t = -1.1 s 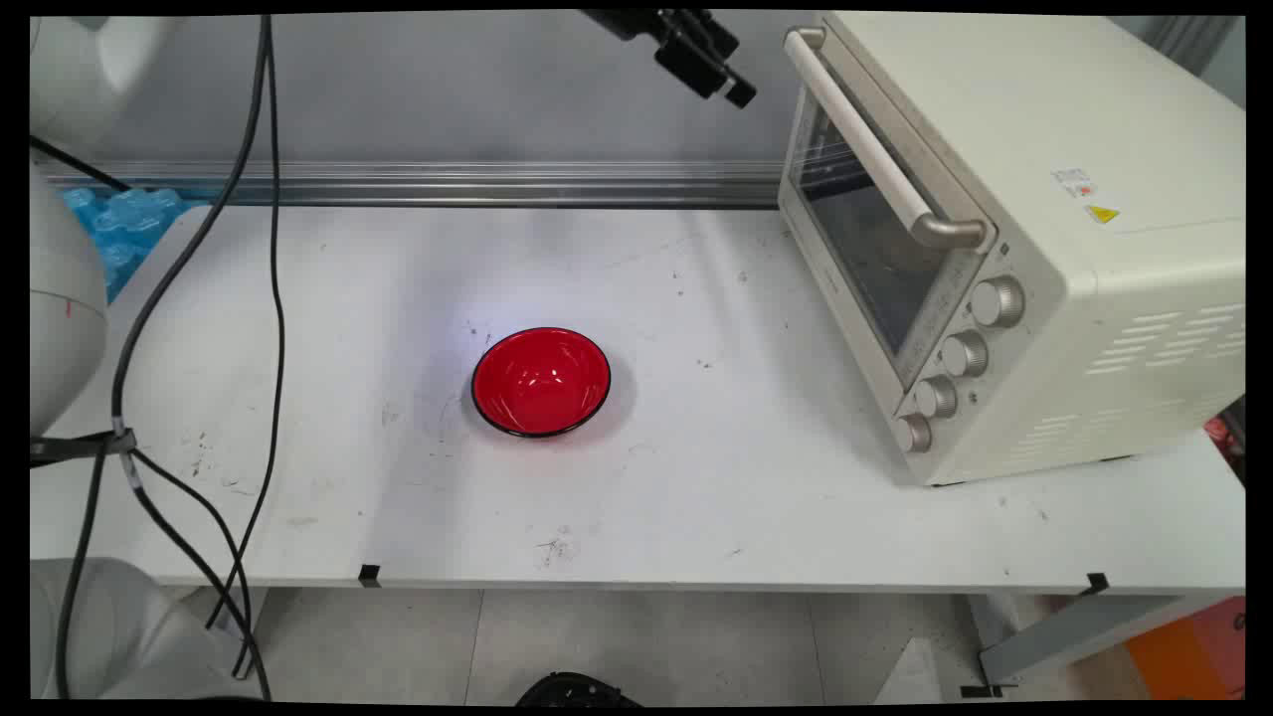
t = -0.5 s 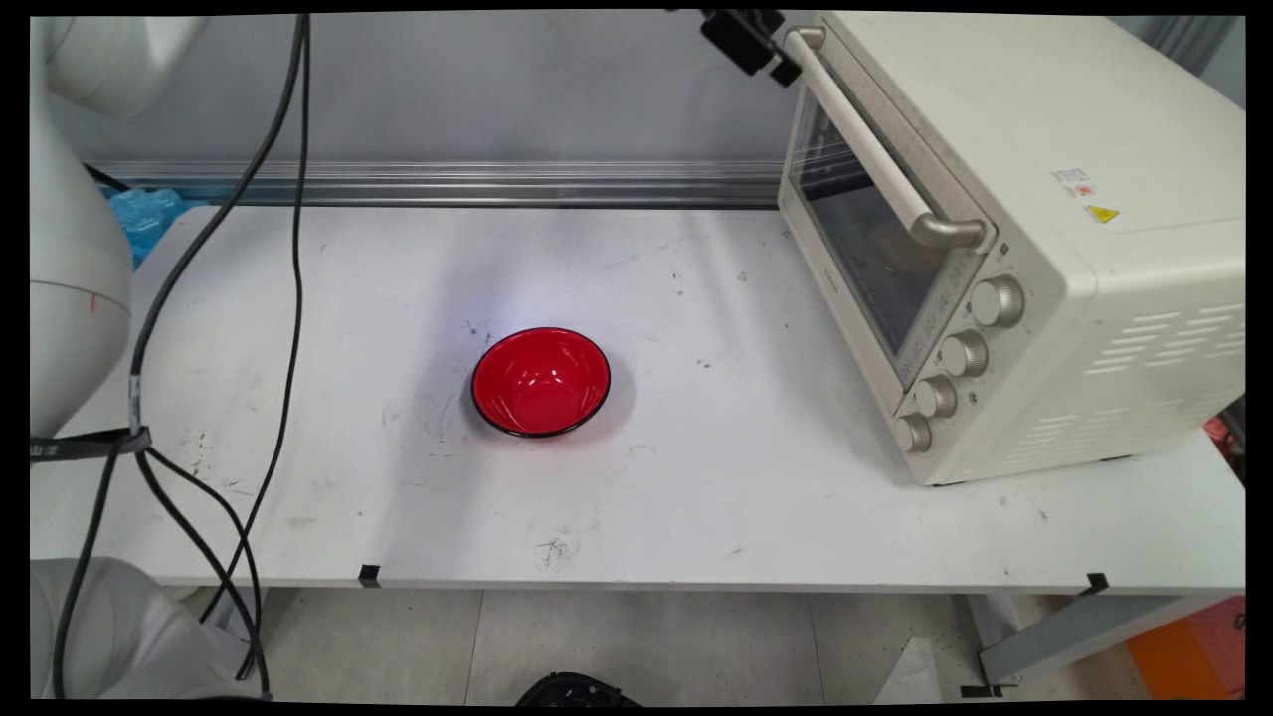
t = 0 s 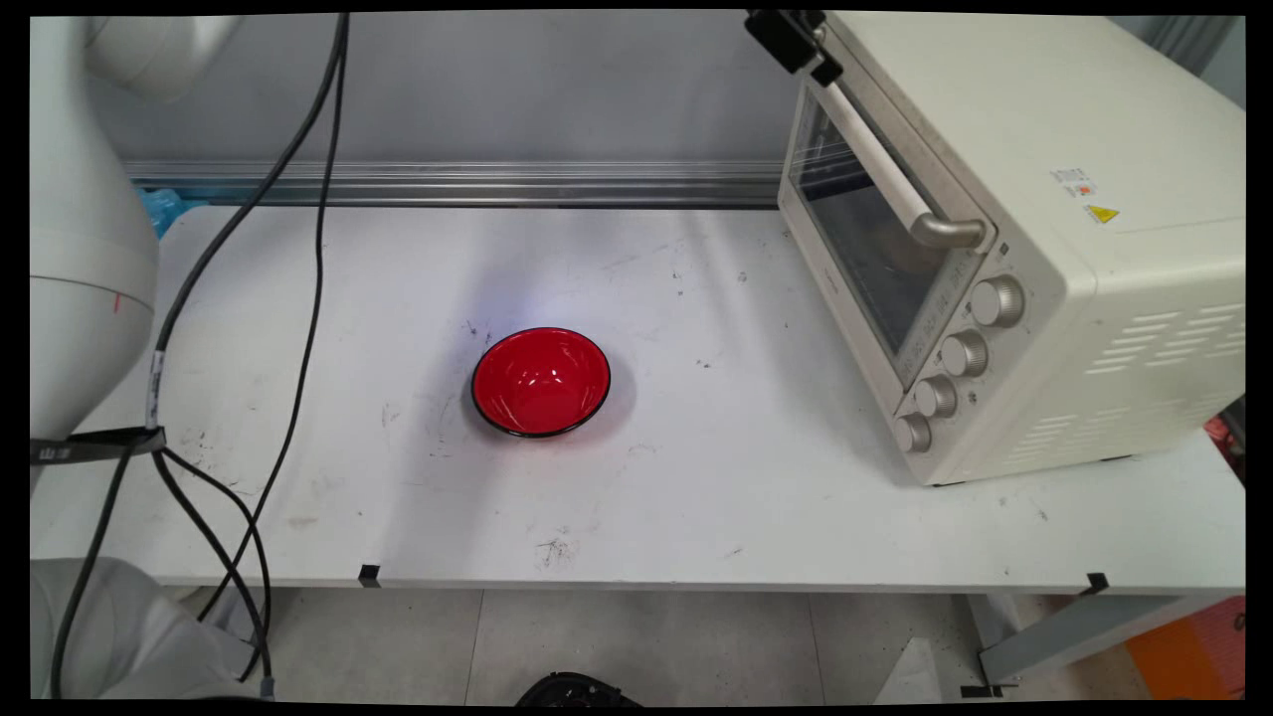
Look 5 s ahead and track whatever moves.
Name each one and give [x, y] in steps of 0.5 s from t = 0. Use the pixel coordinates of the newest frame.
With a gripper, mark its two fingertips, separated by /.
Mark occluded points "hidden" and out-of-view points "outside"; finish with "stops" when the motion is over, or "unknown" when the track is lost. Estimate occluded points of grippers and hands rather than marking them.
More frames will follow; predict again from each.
oven door with glass window and handle: [875, 211] [875, 211] [875, 211] [875, 211] [875, 211] [866, 213] [850, 218] [831, 225] [814, 233] [801, 241] [788, 249]
black robot gripper: [833, 76]/[818, 22] [863, 89]/[836, 76] [873, 104]/[845, 97] [881, 120]/[853, 116] [889, 135]/[861, 135] [876, 145]/[848, 146] [847, 159]/[819, 163] [818, 180]/[790, 184] [791, 201]/[763, 205] [771, 218]/[744, 220] [753, 235]/[725, 237]

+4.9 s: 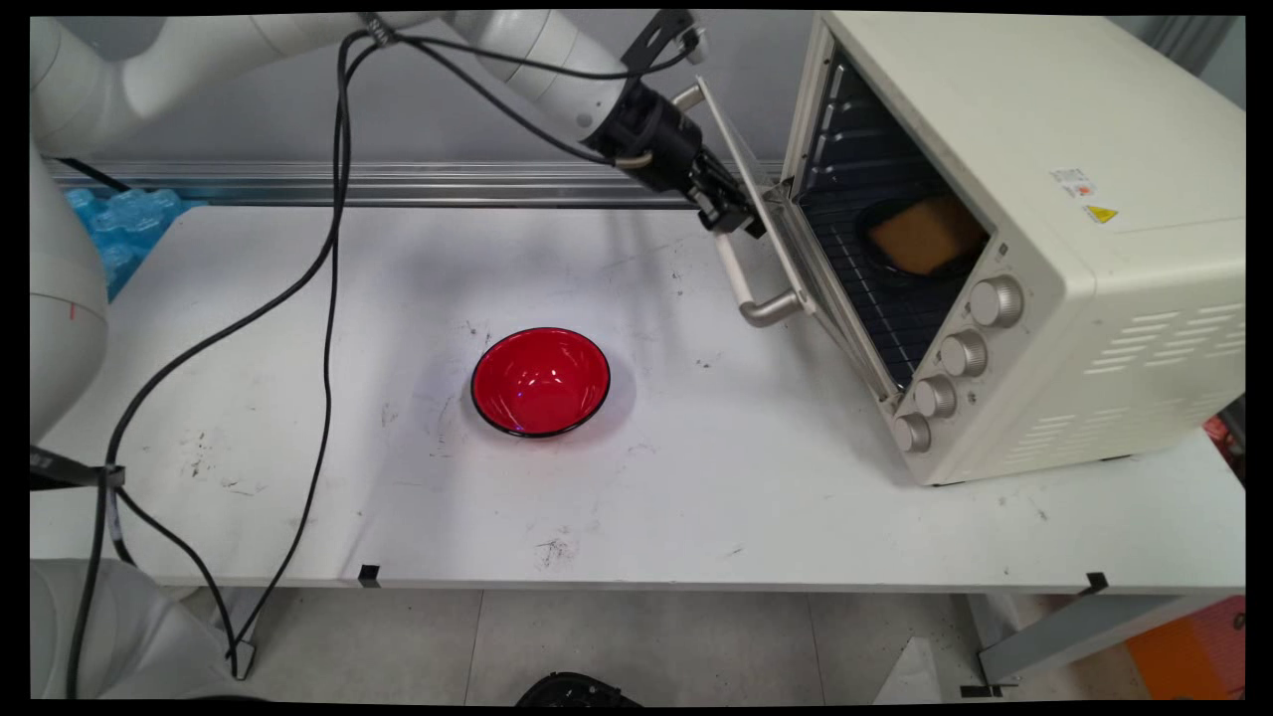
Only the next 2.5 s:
oven door with glass window and handle: [792, 247] [779, 254] [770, 262] [761, 269] [755, 275] [752, 278]
black robot gripper: [758, 231]/[730, 233] [739, 247]/[711, 248] [731, 255]/[700, 259] [723, 261]/[689, 269] [711, 263]/[678, 272] [704, 264]/[672, 274]

